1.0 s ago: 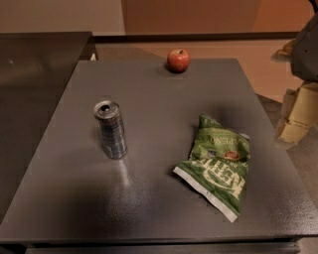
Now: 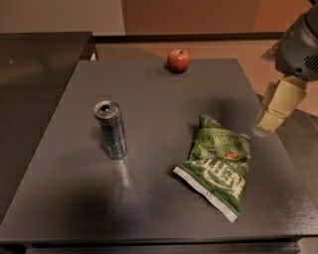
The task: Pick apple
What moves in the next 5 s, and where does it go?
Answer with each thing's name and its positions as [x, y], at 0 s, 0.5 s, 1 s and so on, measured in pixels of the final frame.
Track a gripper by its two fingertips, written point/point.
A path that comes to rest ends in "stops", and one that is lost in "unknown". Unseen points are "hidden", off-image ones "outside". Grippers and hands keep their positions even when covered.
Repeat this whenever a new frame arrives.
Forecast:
robot gripper with tan fingers: [260, 131]/[266, 57] [241, 114]/[257, 51] [224, 101]/[245, 46] [207, 90]/[233, 43] [194, 83]/[221, 41] [183, 78]/[209, 40] [172, 73]/[198, 40] [165, 68]/[190, 39] [162, 68]/[186, 41] [166, 68]/[176, 53] [168, 67]/[174, 56]

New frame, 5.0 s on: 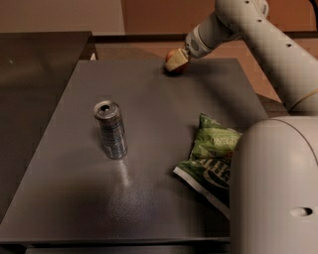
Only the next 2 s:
red apple: [177, 62] [177, 54] [176, 45] [176, 36] [176, 26]
robot gripper with tan fingers: [168, 67]/[174, 56] [169, 61]/[174, 49] [169, 53]/[174, 40] [169, 45]/[174, 31] [168, 36]/[174, 22]

